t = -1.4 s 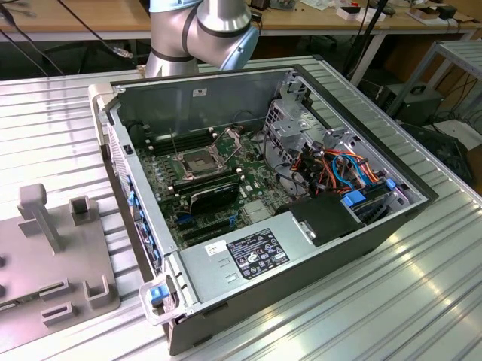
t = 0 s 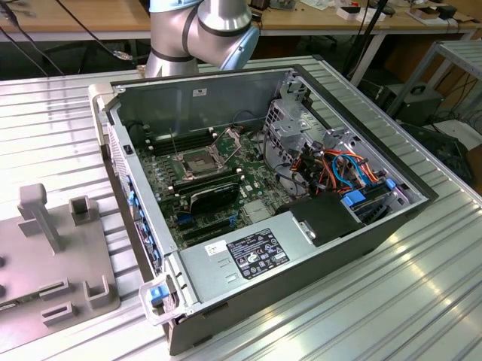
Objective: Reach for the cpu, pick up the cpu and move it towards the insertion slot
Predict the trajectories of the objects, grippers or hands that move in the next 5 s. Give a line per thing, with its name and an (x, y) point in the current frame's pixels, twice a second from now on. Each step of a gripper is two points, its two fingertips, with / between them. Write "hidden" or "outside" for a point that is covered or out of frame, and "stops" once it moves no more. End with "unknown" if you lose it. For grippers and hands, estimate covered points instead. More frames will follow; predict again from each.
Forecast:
gripper: outside outside outside outside outside outside outside outside outside outside (2, 162)/outside

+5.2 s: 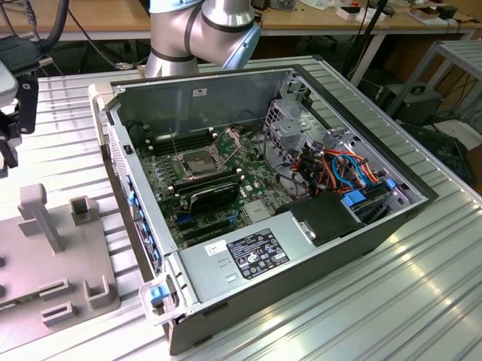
square silver CPU: (0, 162) (2, 161) (4, 160) (6, 159) (9, 157) (16, 156) (23, 155) (30, 154) (36, 153) (39, 153) (40, 153)
gripper: (5, 161)/outside (13, 160)/outside (19, 159)/outside (26, 157)/outside (34, 156)/outside (42, 154)/outside (48, 153)/outside (55, 152)/(4, 160) (61, 151)/(11, 159) stops

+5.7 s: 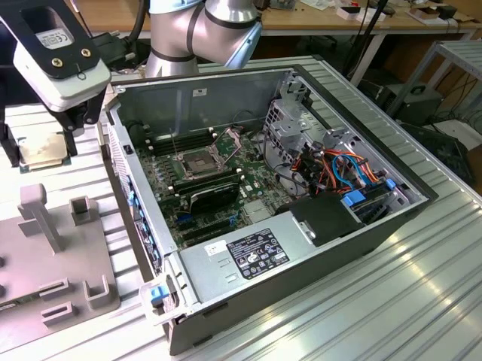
square silver CPU: (44, 152) (50, 151) (56, 150) (62, 149) (68, 147) (73, 146) (78, 145) (83, 145) (88, 144) (94, 143) (102, 142)
gripper: (66, 150)/(18, 157) (71, 149)/(23, 157) (75, 148)/(28, 156) (82, 147)/(35, 154) (88, 146)/(42, 153) (93, 145)/(47, 152) (98, 145)/(53, 151) (102, 144)/(57, 150) (107, 143)/(63, 149) (112, 142)/(69, 148) (119, 141)/(76, 147)

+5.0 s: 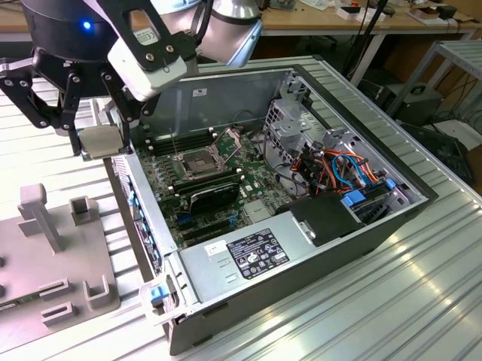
square silver CPU: (102, 142) (109, 141) (118, 139) (127, 137) (136, 136) (143, 135) (151, 134) (158, 133) (169, 131) (182, 129) (192, 126)
gripper: (119, 141)/(76, 147) (127, 140)/(85, 146) (133, 139)/(92, 145) (141, 137)/(101, 143) (149, 136)/(110, 142) (157, 135)/(119, 140) (165, 134)/(128, 139) (172, 133)/(136, 138) (182, 131)/(147, 136) (192, 129)/(158, 134) (200, 127)/(167, 132)

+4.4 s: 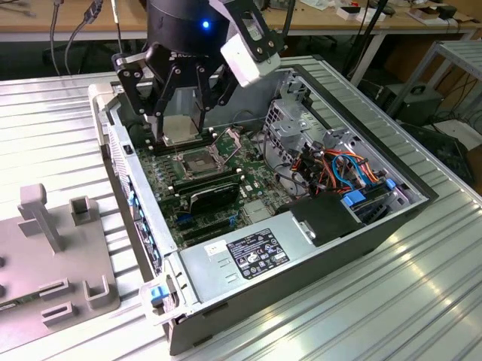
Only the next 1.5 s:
square silver CPU: (180, 129) (190, 127) (200, 124) (211, 122)
gripper: (189, 130)/(155, 135) (199, 128)/(166, 132) (209, 125)/(177, 129) (219, 123)/(188, 128)

